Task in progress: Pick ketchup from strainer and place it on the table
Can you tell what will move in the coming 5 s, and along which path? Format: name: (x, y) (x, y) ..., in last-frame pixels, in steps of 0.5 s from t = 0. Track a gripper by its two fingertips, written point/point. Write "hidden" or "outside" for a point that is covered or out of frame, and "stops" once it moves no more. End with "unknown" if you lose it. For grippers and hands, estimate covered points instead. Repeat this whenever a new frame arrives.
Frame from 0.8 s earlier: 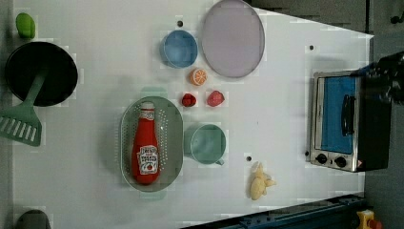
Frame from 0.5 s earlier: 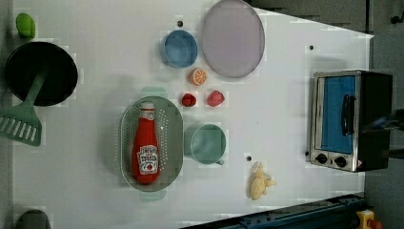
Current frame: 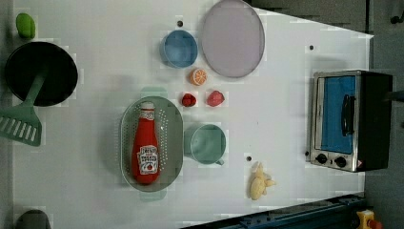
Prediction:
red ketchup bottle: (146, 147) (146, 147) (146, 147) (146, 147) (146, 147) (147, 146) (147, 142) (156, 139) (177, 141) (214, 121) (269, 86)
robot gripper: (385, 96)/(393, 98) (291, 130)/(299, 135) (200, 164)/(208, 171) (163, 168)/(170, 178) (148, 165)/(156, 173) (138, 165)/(152, 169) (135, 161)/(157, 162) (143, 159)/(165, 161) (162, 162)/(185, 165) (198, 140)/(221, 144) (254, 101)/(276, 107)

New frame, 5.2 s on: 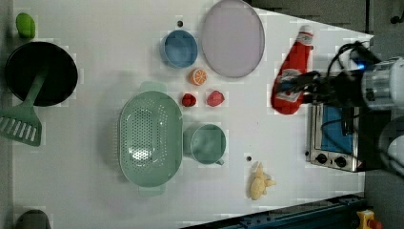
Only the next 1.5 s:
red ketchup bottle: (292, 75) (288, 87) (283, 99) (279, 111)
robot gripper: (277, 87)/(299, 96) (274, 96)/(295, 107) (272, 106)/(290, 117) (269, 115)/(286, 128)

